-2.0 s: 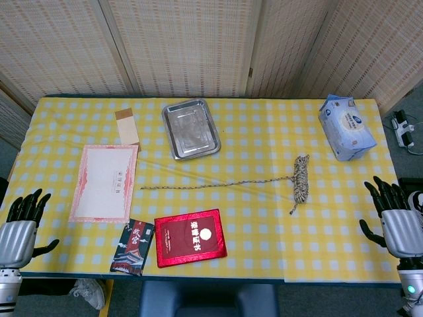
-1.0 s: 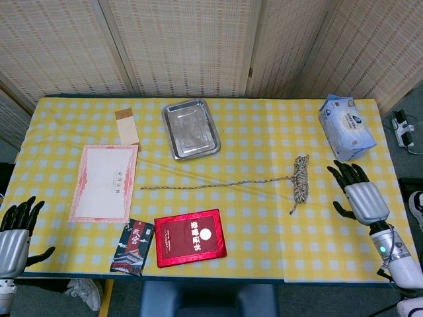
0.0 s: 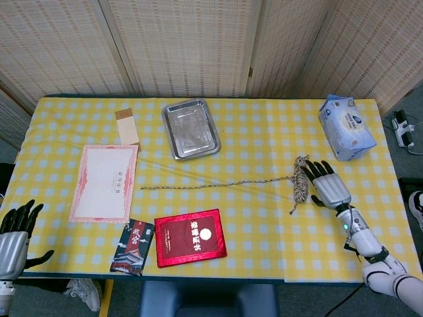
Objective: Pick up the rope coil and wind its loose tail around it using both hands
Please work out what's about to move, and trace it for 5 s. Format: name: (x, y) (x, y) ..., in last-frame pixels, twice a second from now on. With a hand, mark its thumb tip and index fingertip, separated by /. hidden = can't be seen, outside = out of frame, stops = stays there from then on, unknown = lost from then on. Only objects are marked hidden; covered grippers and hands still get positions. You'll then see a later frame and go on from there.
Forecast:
speckled rope coil: (300, 180) (295, 177) (293, 175) (293, 174) (293, 174) (292, 176) (290, 179) (286, 178) (279, 177) (273, 176) (271, 175)
left robot hand: (54, 251)/(43, 204) (54, 250)/(43, 204) (55, 250)/(45, 204) (58, 251)/(48, 205) (61, 253)/(52, 207) (61, 254)/(53, 207) (62, 254)/(54, 207) (64, 252)/(58, 205) (70, 245)/(66, 198) (96, 225)/(97, 190) (127, 204)/(132, 183)
right robot hand: (312, 195)/(301, 166) (294, 192)/(281, 164) (278, 185)/(265, 157) (286, 180)/(273, 151) (300, 181)/(289, 156) (298, 182)/(290, 166) (297, 183)/(290, 170) (294, 182)/(287, 170) (289, 180)/(283, 169) (283, 179)/(277, 169) (280, 179)/(275, 168)

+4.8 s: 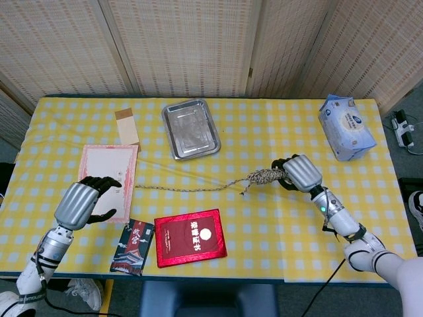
speckled rope coil: (270, 176) (272, 175) (274, 175) (273, 176) (273, 176) (273, 177) (274, 177) (272, 176) (250, 184) (221, 195) (204, 192)
left robot hand: (116, 210)/(121, 186) (140, 196)/(144, 180) (156, 189)/(161, 178) (159, 190)/(162, 180) (157, 190)/(159, 183) (157, 189)/(159, 184) (158, 188)/(159, 185) (158, 186)/(159, 183) (159, 175)/(160, 172) (172, 168)/(174, 164) (191, 172)/(193, 168)
right robot hand: (279, 179)/(274, 168) (282, 178)/(277, 167) (284, 178)/(279, 167) (284, 179)/(278, 168) (283, 180)/(278, 169) (284, 181)/(278, 169) (284, 181)/(279, 170) (282, 180)/(277, 169) (259, 188)/(253, 176) (229, 198)/(222, 185) (210, 196)/(204, 182)

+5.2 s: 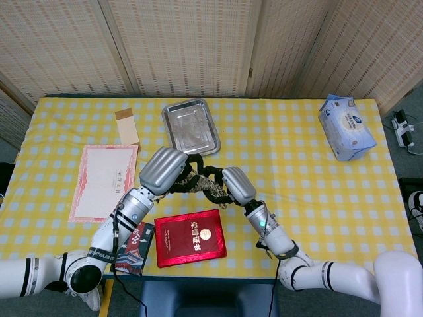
speckled rope coil: (201, 186) (211, 160) (225, 149) (233, 153) (235, 162) (217, 180) (201, 192) (187, 194) (185, 183) (179, 162) (190, 153)
left robot hand: (198, 177)/(200, 172) (182, 188)/(183, 184) (157, 184)/(159, 181) (145, 179)/(146, 176) (141, 176)/(143, 173) (146, 164)/(147, 160) (164, 157)/(165, 154) (184, 164)/(186, 160) (178, 169)/(179, 165) (158, 173)/(159, 169) (140, 174)/(141, 171)
right robot hand: (204, 191)/(201, 175) (215, 167)/(216, 151) (227, 158)/(229, 141) (234, 160)/(236, 143) (236, 169)/(236, 150) (224, 187)/(221, 169) (210, 197)/(205, 181) (196, 200)/(191, 185) (187, 190)/(187, 175) (184, 172)/(188, 156) (194, 162)/(198, 146)

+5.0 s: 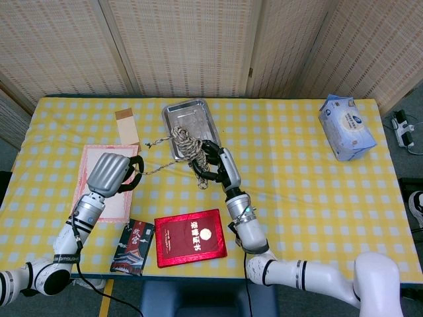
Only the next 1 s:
speckled rope coil: (190, 153) (198, 157) (211, 156)
left robot hand: (140, 174)/(141, 171) (138, 173)/(139, 169) (126, 174)/(123, 151)
right robot hand: (194, 162)/(198, 146) (201, 165)/(203, 148) (214, 164)/(214, 146)

